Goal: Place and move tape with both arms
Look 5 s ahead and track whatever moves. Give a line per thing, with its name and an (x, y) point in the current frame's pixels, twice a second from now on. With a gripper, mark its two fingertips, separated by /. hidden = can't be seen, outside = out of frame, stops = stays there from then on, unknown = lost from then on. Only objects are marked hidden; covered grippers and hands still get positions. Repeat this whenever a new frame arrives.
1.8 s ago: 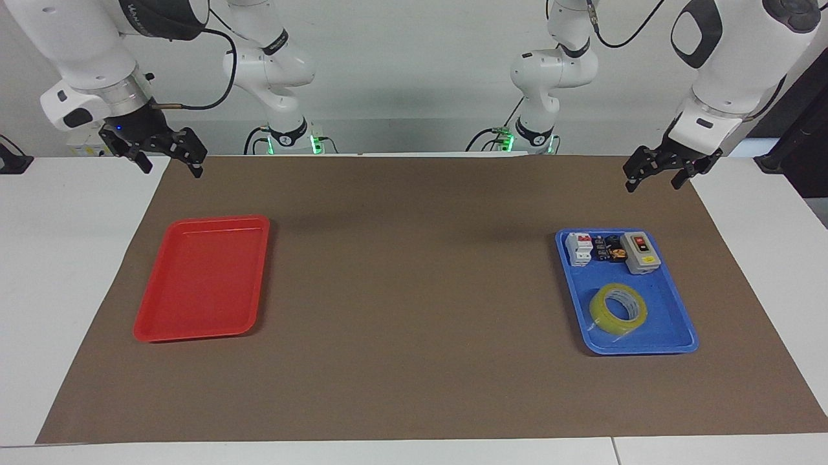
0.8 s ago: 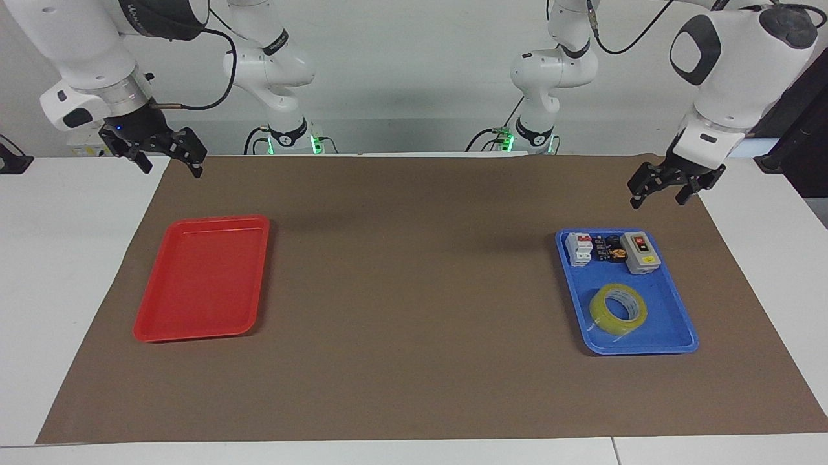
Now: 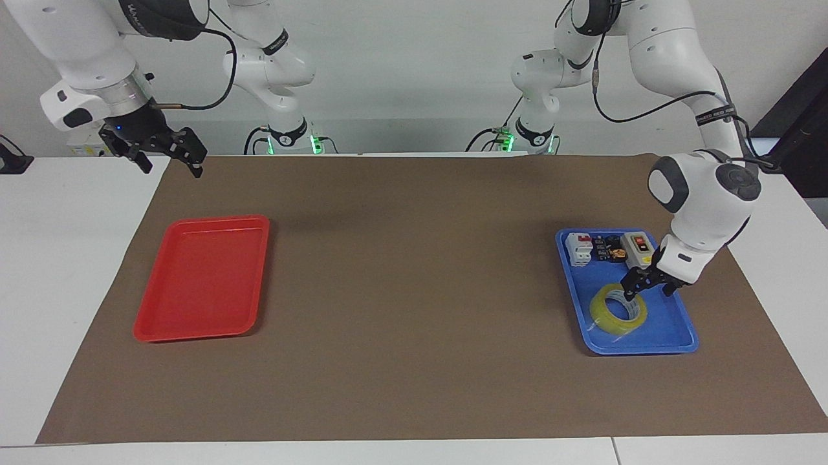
yellow tape roll: (618, 309) (618, 308) (611, 288) (560, 276) (473, 273) (430, 273) (420, 271) stops
robot's left gripper: (632, 298)/(667, 292) (628, 308)/(640, 306) (634, 294)/(642, 293) (576, 276)/(584, 275) (476, 272)/(483, 270) (443, 274)/(450, 272) (432, 272)/(439, 270) (423, 270)/(452, 262) (517, 250)/(555, 242) (590, 224)/(632, 220) (628, 202)/(671, 197)
robot's right gripper: (150, 169)/(197, 174) (150, 169)/(197, 174) (150, 169)/(197, 174) (150, 169)/(197, 174) (150, 169)/(197, 174) (150, 169)/(197, 174) (150, 169)/(197, 174) (151, 170)/(198, 174) (228, 180)/(276, 177) (359, 224)/(402, 219) (379, 273)/(417, 269)

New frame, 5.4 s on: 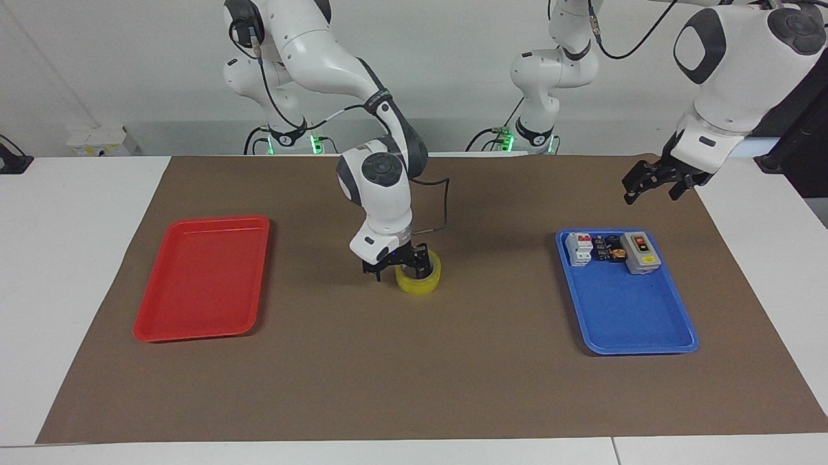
yellow tape roll: (418, 270) (418, 270) (418, 270) (392, 264) (298, 256) (220, 257) (203, 262) (207, 268) stops
robot's right gripper: (380, 279)/(416, 276) (382, 275)/(410, 272) (388, 273)/(406, 271) (387, 270)/(395, 269) (264, 255)/(274, 254) (177, 267)/(187, 265) (175, 267)/(184, 266) (183, 274)/(192, 273) (175, 275)/(201, 271) (149, 252)/(192, 245) (128, 212)/(178, 204)

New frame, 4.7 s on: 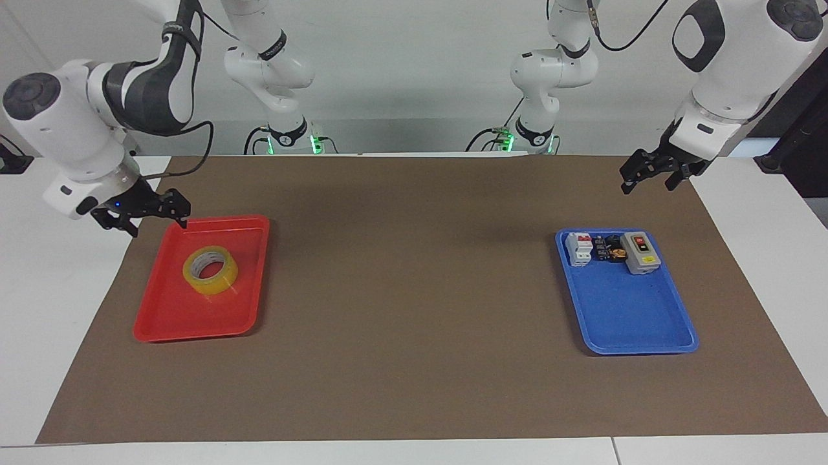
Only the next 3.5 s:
robot's right gripper: (137, 233)/(183, 226) (138, 189)/(189, 184) (139, 179)/(189, 175) (137, 179)/(186, 175) (140, 175)/(188, 174) stops

